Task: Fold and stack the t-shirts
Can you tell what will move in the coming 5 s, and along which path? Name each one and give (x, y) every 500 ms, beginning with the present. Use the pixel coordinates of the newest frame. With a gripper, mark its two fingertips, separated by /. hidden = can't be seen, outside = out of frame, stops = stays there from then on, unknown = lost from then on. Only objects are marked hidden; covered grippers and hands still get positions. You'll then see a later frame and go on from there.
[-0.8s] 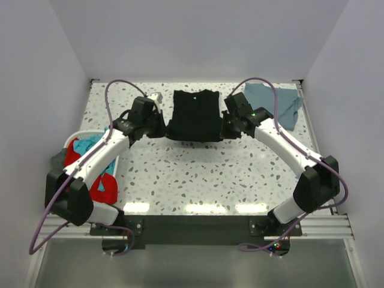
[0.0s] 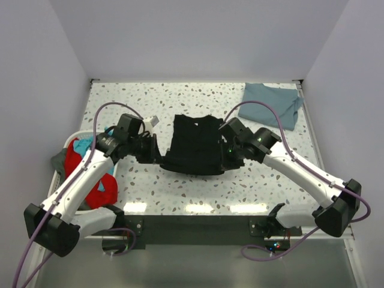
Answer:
black t-shirt: (195, 146) (198, 146) (201, 142) (203, 135) (203, 131) (202, 130) (201, 128) (201, 128) (201, 128) (201, 127) (203, 122)
robot's left gripper: (164, 162)/(164, 162) (171, 162)/(171, 162) (178, 144)/(178, 144) (178, 131)/(179, 131) (177, 124)/(177, 123) (169, 118)/(178, 111) (163, 122)/(175, 115) (172, 133)/(182, 129) (173, 136)/(180, 133) (177, 132)/(180, 131) (179, 131)/(181, 131)
robot's right gripper: (220, 169)/(221, 169) (224, 162)/(225, 162) (223, 137)/(224, 138) (223, 117)/(224, 118) (220, 110)/(221, 110) (208, 101)/(221, 105) (211, 94)/(227, 100) (212, 112)/(227, 116) (215, 117)/(229, 120) (213, 121)/(225, 125) (209, 124)/(215, 126)

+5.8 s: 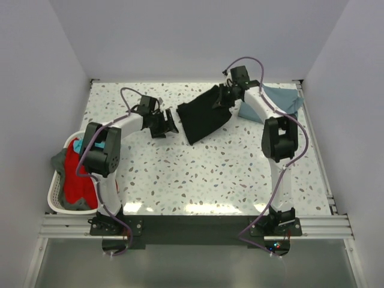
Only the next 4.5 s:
black t-shirt: (205, 115) (223, 101) (239, 91) (250, 86) (255, 90) (260, 94) (267, 102) stops
robot's left gripper: (166, 137)/(178, 132) (163, 141)/(175, 136) (163, 142)/(175, 137) (163, 142)/(175, 137) (163, 142)/(175, 138) (163, 142)/(175, 138) (162, 143)/(174, 138) (156, 134)/(169, 129) (146, 132)/(162, 129) (133, 141)/(150, 135)
robot's right gripper: (215, 107)/(215, 107) (236, 93)/(236, 93) (249, 85)/(250, 86) (263, 70)/(264, 71) (264, 81)/(265, 81) (273, 86)/(274, 86) (279, 91)/(296, 96) (280, 102)/(299, 110) (226, 126)/(246, 128) (213, 143)/(233, 143)

